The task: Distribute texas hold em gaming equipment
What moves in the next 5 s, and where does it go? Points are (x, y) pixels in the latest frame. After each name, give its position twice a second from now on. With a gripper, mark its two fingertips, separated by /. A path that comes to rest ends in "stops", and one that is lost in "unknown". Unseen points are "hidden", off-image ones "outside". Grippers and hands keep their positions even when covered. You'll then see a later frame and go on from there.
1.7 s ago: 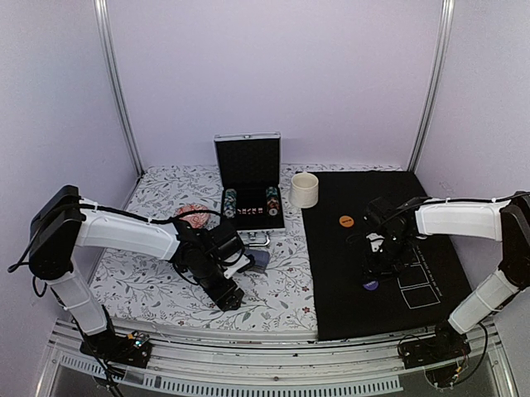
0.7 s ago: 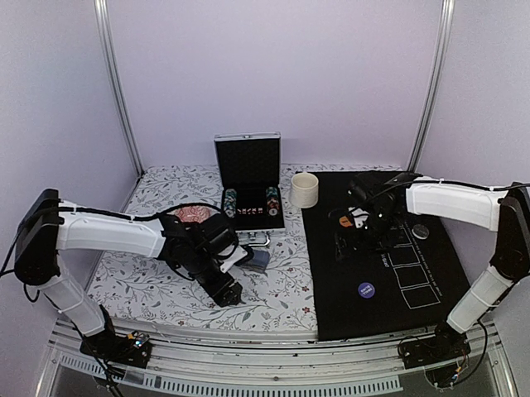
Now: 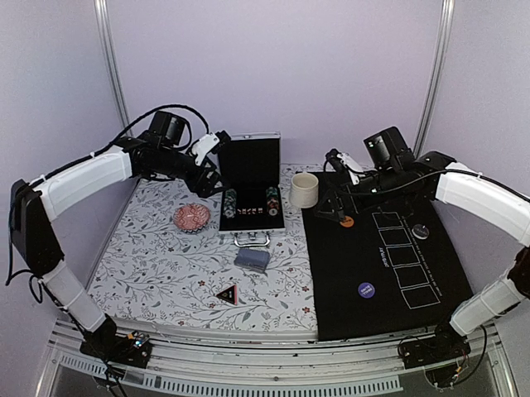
left gripper: (210, 195)/(227, 186) (217, 204)/(228, 197) (221, 211)/(230, 204) (221, 213)/(231, 206) (222, 213)/(231, 206) (221, 210)/(230, 203) (221, 209)/(230, 203) (222, 214)/(231, 206) stops
right gripper: (316, 214)/(325, 203) (321, 224)/(335, 224) (324, 231)/(342, 237) (323, 232)/(342, 238) (322, 233)/(342, 239) (322, 234)/(342, 240) (322, 236)/(343, 241) (323, 238)/(344, 243) stops

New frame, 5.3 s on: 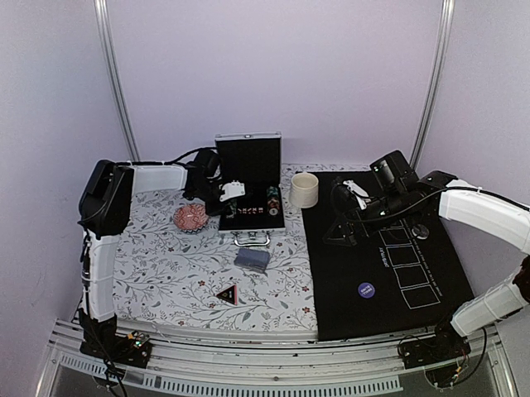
green and black chip stack: (230, 209) (233, 208) (234, 207) (234, 206) (234, 202) (247, 214) (271, 241) (287, 259) hidden hidden hidden
left gripper: (225, 214)/(233, 207) (227, 216)/(234, 207) (230, 214)/(235, 204) (231, 213)/(236, 203) (230, 206)/(235, 197) (244, 217)/(249, 208) (270, 244)/(275, 235) (295, 267)/(300, 258) (320, 282)/(323, 273) (329, 287)/(331, 278) (330, 288)/(333, 279)
right gripper: (323, 240)/(344, 246) (323, 241)/(344, 246) (323, 241)/(344, 246) (323, 241)/(344, 246) (323, 238)/(344, 243) (320, 247)/(341, 254) (314, 265)/(337, 276) (315, 282)/(338, 295) (328, 297)/(346, 308) (331, 298)/(348, 307) (334, 290)/(348, 300)

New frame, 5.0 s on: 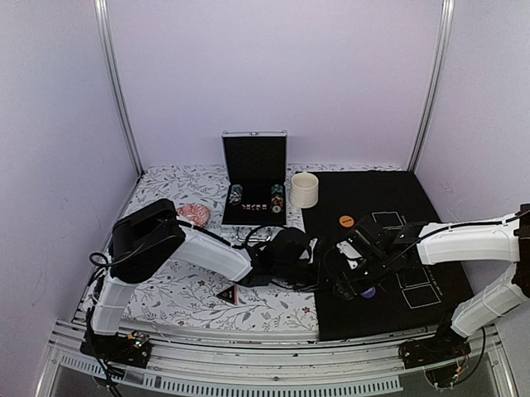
left gripper: (330, 288)/(333, 279) (330, 288)/(333, 279) (329, 286)/(331, 277) (328, 285)/(330, 276) (327, 285)/(330, 276) (333, 298)/(337, 287) (331, 300)/(335, 290) (324, 299)/(328, 289) (320, 297)/(323, 287) stops
right gripper: (334, 290)/(348, 300) (332, 289)/(347, 302) (326, 284)/(348, 300) (322, 280)/(349, 296) (325, 280)/(350, 297) (336, 265)/(348, 282) (336, 279)/(347, 297) (326, 292)/(343, 308) (319, 298)/(338, 314) (317, 299)/(335, 315) (316, 298)/(332, 314)

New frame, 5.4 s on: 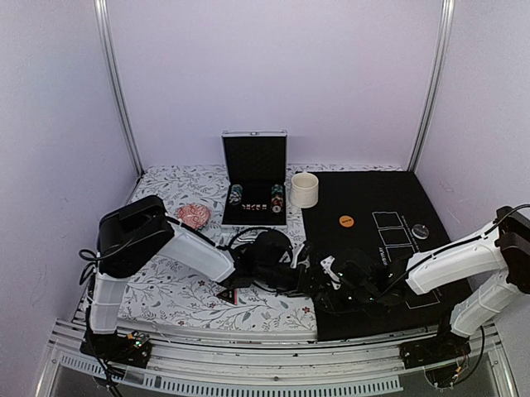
left gripper: (317, 294)/(321, 284) (310, 287)/(316, 275) (305, 282)/(312, 272) (301, 280)/(309, 272) (301, 285)/(310, 276) (300, 297)/(312, 290) (299, 300)/(312, 294) (296, 300)/(311, 294) (293, 300)/(309, 294) (282, 298)/(299, 290) (266, 283)/(283, 275)
right gripper: (315, 297)/(330, 313) (316, 297)/(330, 313) (316, 297)/(330, 313) (312, 298)/(326, 314) (312, 285)/(324, 302) (327, 273)/(339, 289) (337, 271)/(349, 286) (338, 272)/(350, 288) (338, 272)/(351, 289) (338, 270)/(351, 287) (335, 264)/(351, 281)

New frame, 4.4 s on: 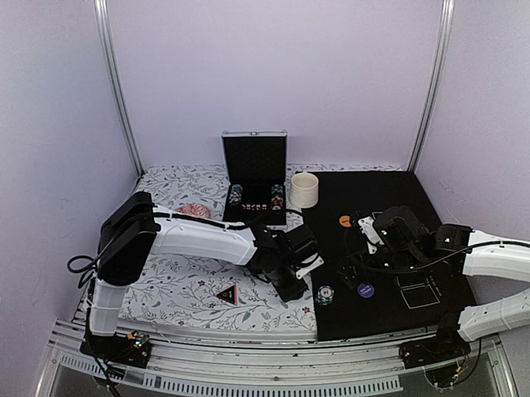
left gripper: (287, 302)/(303, 294) (270, 287)/(287, 279) (246, 268)/(263, 259) (205, 241)/(222, 229) (210, 244)/(225, 235) (220, 243)/(234, 236) (214, 240)/(229, 232) (215, 243)/(230, 237) (216, 246)/(231, 241) stops
right gripper: (339, 272)/(351, 289) (335, 266)/(351, 283) (322, 246)/(342, 262) (281, 190)/(305, 202) (272, 196)/(287, 203) (272, 203)/(280, 213) stops

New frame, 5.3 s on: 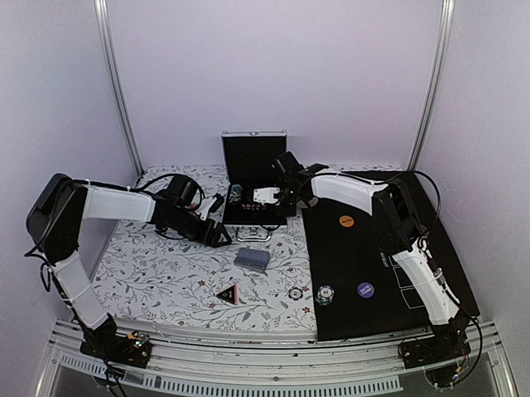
red and black chip stack: hidden hidden (280, 172) (337, 198) (329, 211) (324, 222) stops
left gripper: (217, 246)/(232, 242) (216, 246)/(231, 242) (213, 235)/(230, 228) (218, 232)/(235, 225) (247, 223)/(264, 215) (291, 231)/(304, 222) (307, 238)/(322, 228) stops
right gripper: (277, 203)/(277, 213) (276, 200)/(276, 211) (278, 169)/(282, 178) (333, 193)/(339, 201) (327, 205)/(333, 213) (322, 215)/(329, 223) (323, 216)/(330, 224) (323, 216)/(330, 224) (326, 213)/(334, 223) (331, 207)/(339, 218) (331, 206)/(340, 217)

